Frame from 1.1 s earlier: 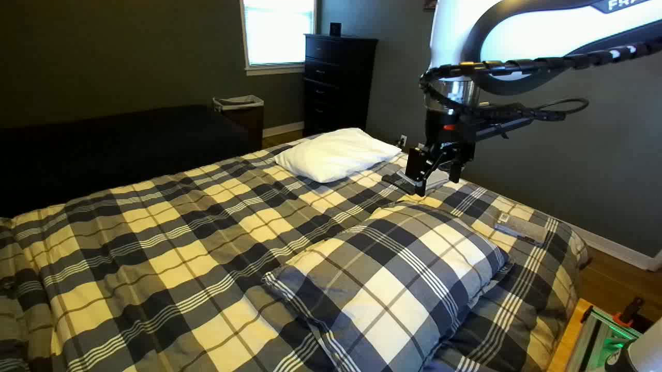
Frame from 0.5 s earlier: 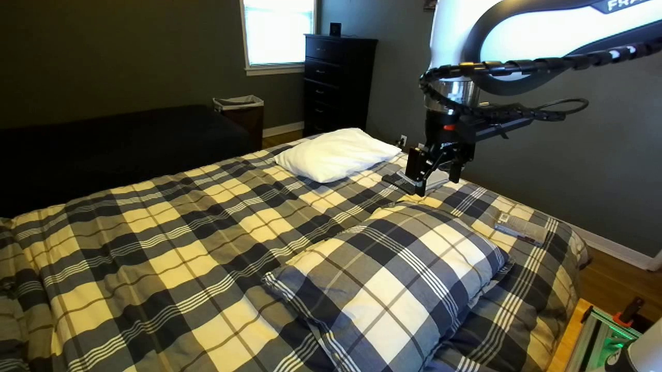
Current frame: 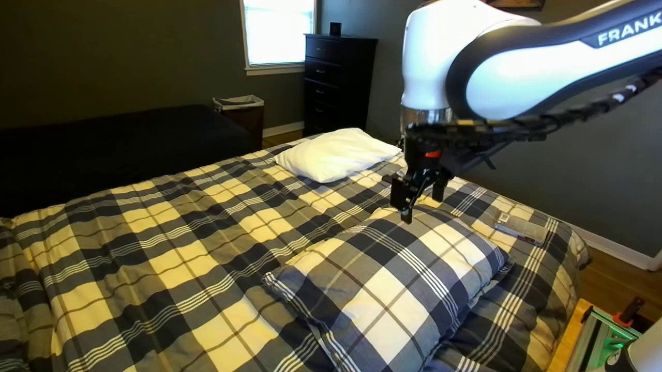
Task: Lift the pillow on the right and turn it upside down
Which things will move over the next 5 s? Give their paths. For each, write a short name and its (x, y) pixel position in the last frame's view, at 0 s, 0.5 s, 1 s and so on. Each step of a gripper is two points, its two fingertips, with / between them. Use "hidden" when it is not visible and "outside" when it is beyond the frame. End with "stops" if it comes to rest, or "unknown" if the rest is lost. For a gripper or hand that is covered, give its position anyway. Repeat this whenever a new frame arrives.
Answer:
plaid pillow: (386, 283) (386, 283) (386, 283) (386, 283) (386, 283) (386, 283) (383, 284) (378, 286) (374, 288) (347, 288) (330, 280)
gripper: (436, 199)/(408, 218) (408, 234)/(386, 267) (375, 251)/(354, 281) (348, 270)/(325, 297) (340, 281)/(318, 307) (344, 291)/(324, 317) (341, 297)/(332, 309) (329, 300)/(328, 301) (315, 282)/(314, 283) (287, 245)/(285, 246) (280, 198)/(277, 199)

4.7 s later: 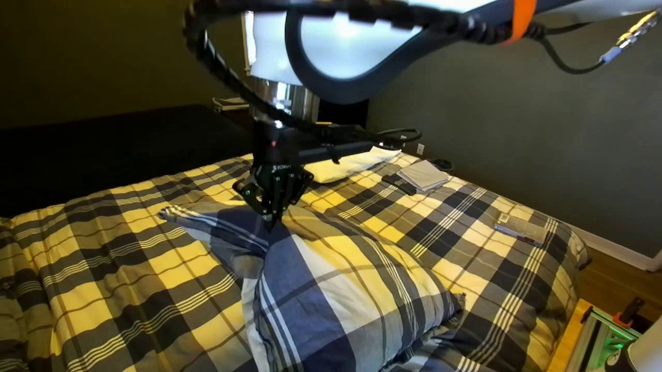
plaid pillow: (331, 288) (329, 272) (331, 269) (353, 223) (376, 209) (400, 197) (416, 193) (441, 183) (442, 191) (438, 210) (435, 229)
gripper: (275, 225)/(272, 226) (294, 187)/(292, 188) (299, 192)/(297, 192) (345, 147)/(343, 148) (399, 103)/(397, 103) (406, 102)/(404, 103) (422, 109)/(420, 110) (455, 93)/(453, 94) (458, 105)/(457, 105) (474, 94)/(464, 98) (488, 62)/(460, 71)

